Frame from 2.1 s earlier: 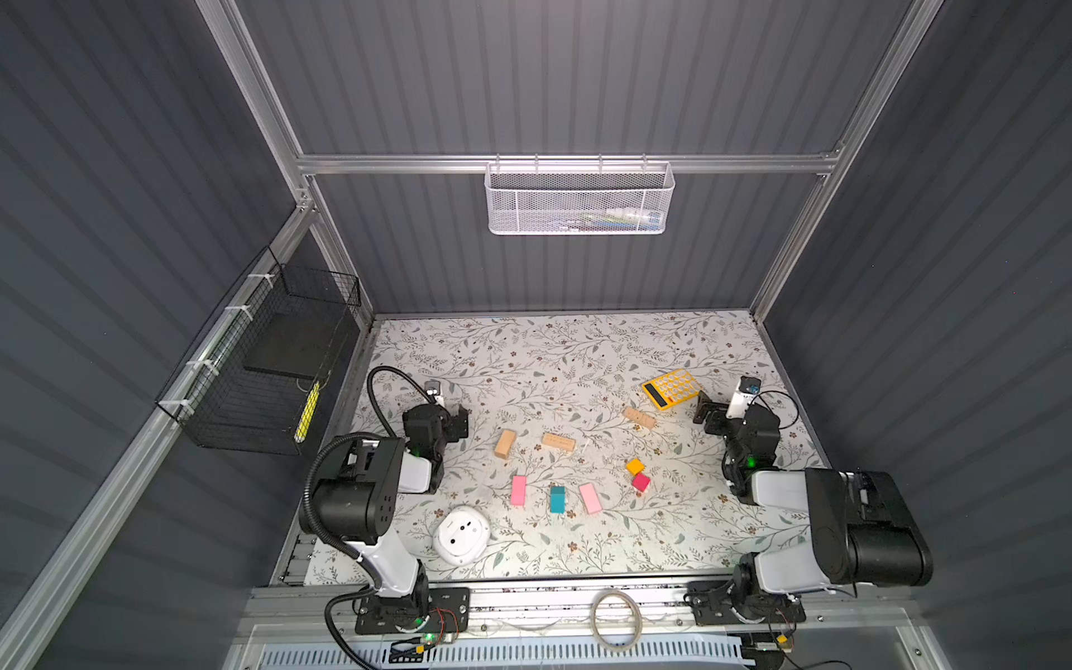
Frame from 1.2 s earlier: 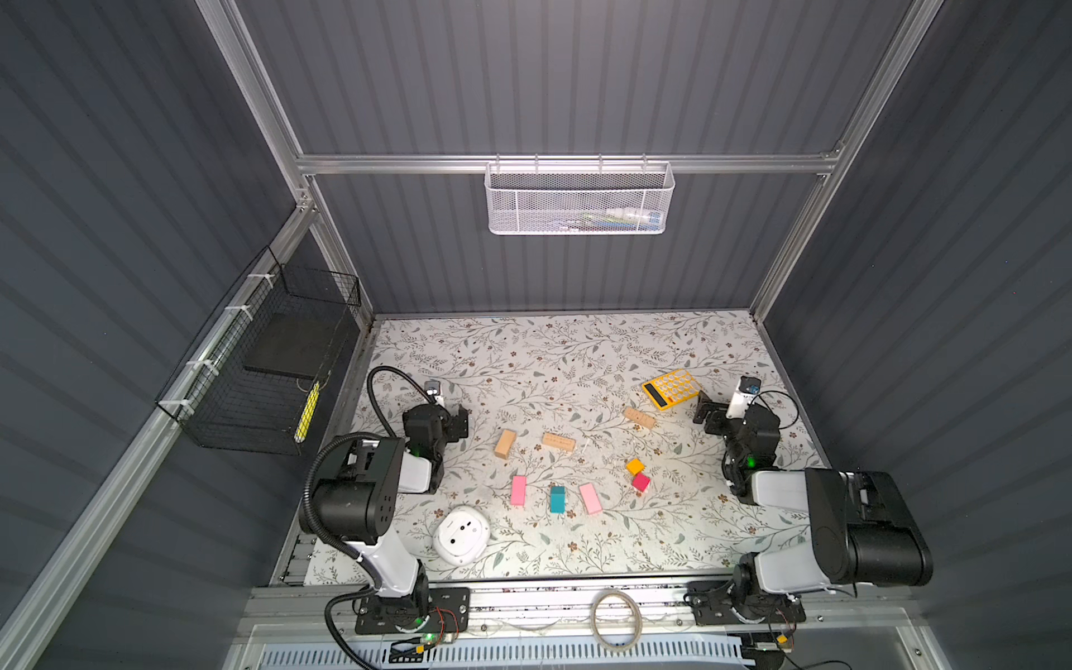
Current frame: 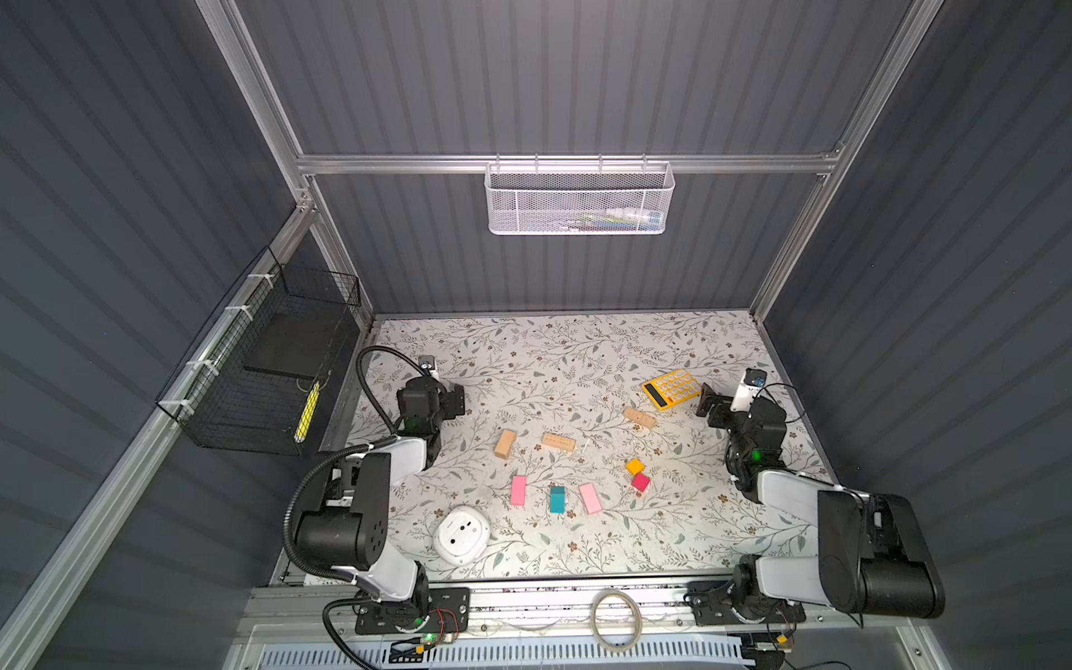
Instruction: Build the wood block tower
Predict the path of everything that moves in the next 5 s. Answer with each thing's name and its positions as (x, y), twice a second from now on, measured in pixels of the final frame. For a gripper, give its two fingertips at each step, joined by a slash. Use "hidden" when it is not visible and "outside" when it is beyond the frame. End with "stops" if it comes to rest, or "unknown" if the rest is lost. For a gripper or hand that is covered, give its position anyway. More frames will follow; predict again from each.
robot's left gripper: (415, 389)/(455, 387) (412, 378)/(452, 375) (434, 363)/(472, 365) (466, 370)/(499, 373) (478, 398)/(507, 399) (487, 409)/(513, 408) (480, 410)/(507, 409) (475, 408)/(502, 407) (474, 407)/(502, 406) (473, 389)/(500, 386) (468, 395)/(497, 391)
robot's right gripper: (703, 386)/(744, 391) (705, 382)/(747, 388) (690, 378)/(733, 381) (646, 389)/(682, 384) (600, 427)/(629, 421) (559, 433)/(587, 429) (549, 443)/(568, 442) (548, 453)/(557, 453) (552, 449)/(560, 449) (553, 442)/(561, 442) (545, 432)/(580, 429)

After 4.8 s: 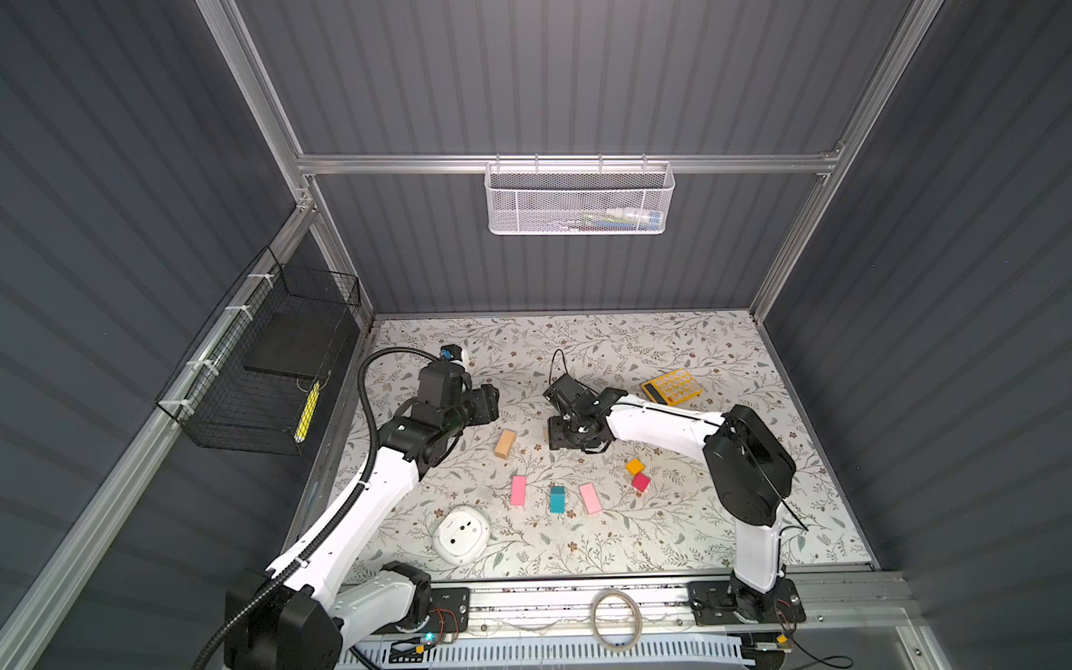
robot's right gripper: (551, 440)/(575, 439) (544, 431)/(582, 426) (541, 431)/(579, 425) (539, 433)/(577, 427) (543, 435)/(575, 429) (550, 431)/(580, 427) (564, 422)/(593, 422) (564, 421)/(597, 421) (561, 421)/(599, 420) (561, 408)/(600, 408) (598, 406)/(638, 411)

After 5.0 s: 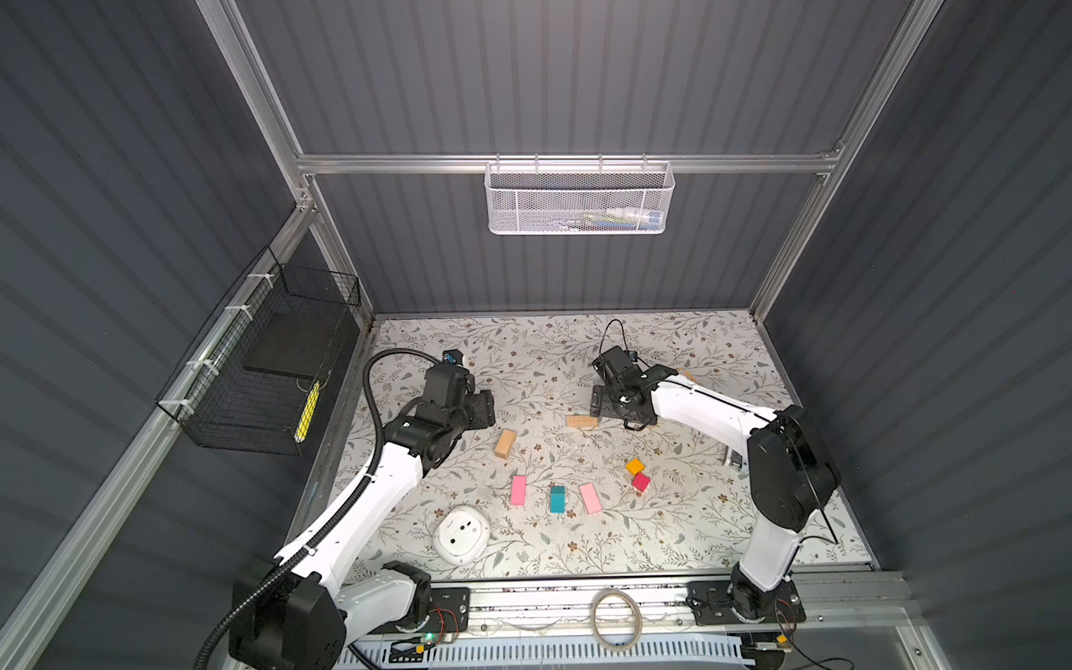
robot's right gripper: (597, 406)/(638, 411) (617, 411)/(656, 423) (620, 410)/(658, 424) (623, 412)/(660, 426) (620, 411)/(657, 425) (623, 413)/(655, 424) (625, 416)/(655, 425) (611, 421)/(643, 425) (587, 437)/(619, 436) (574, 444)/(605, 441) (568, 441)/(599, 438)

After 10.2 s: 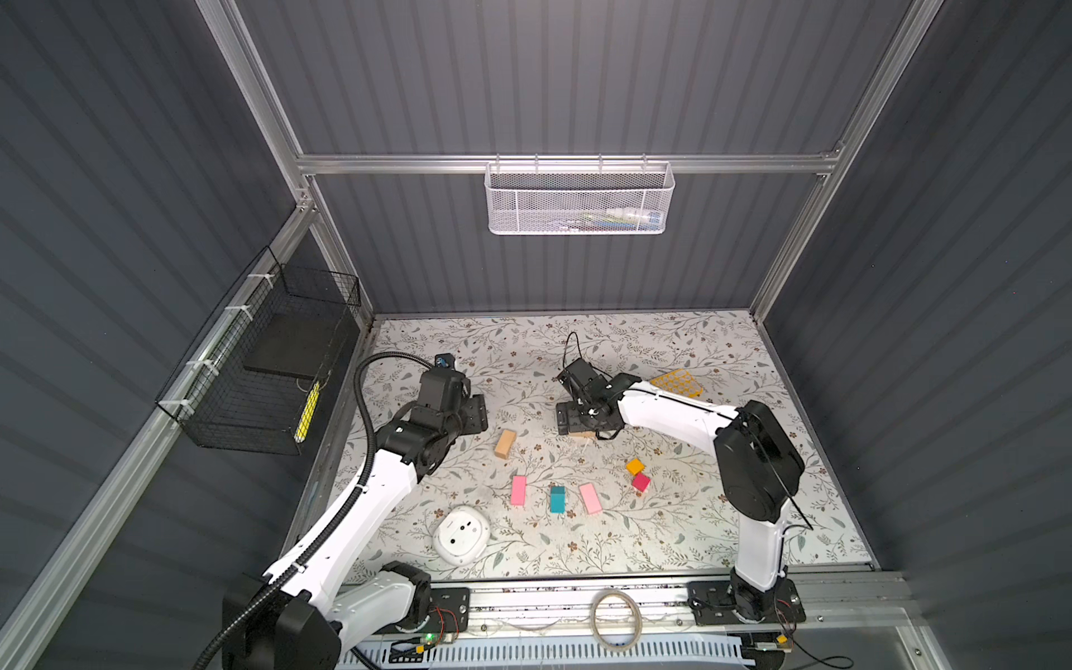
robot's right gripper: (563, 423)/(602, 419) (569, 418)/(610, 415) (565, 427)/(600, 424) (575, 439)/(581, 438) (584, 448)/(586, 448) (592, 448)/(593, 448) (589, 453)/(590, 453) (587, 451)/(588, 451) (585, 446)/(586, 446) stops

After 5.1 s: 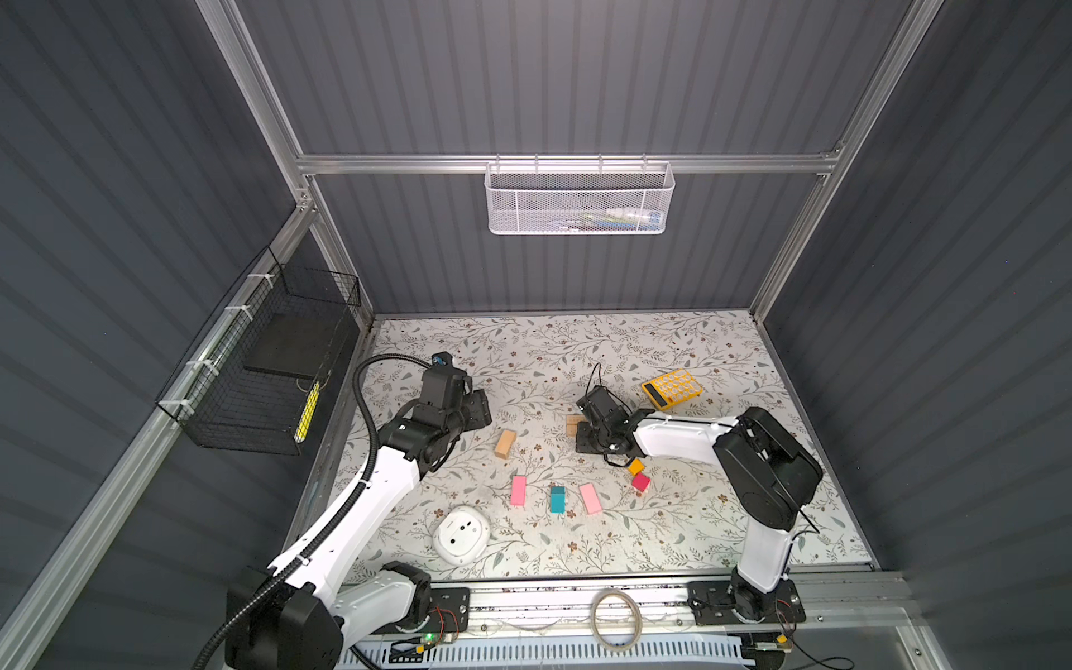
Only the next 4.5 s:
robot's left gripper: (457, 407)/(486, 400) (457, 407)/(486, 401) (457, 407)/(486, 401) (457, 408)/(487, 402) (463, 435)/(493, 428) (482, 443)/(510, 432) (493, 456)/(523, 439) (491, 460)/(519, 440) (492, 458)/(519, 438) (493, 454)/(522, 431)
robot's right gripper: (584, 440)/(585, 440) (584, 439)/(585, 439) (584, 439)/(585, 439) (583, 450)/(584, 450) (602, 407)/(603, 407) (632, 342)/(641, 345) (654, 356)/(663, 359) (656, 355)/(665, 359) (659, 358)/(669, 361) (670, 360)/(679, 364)

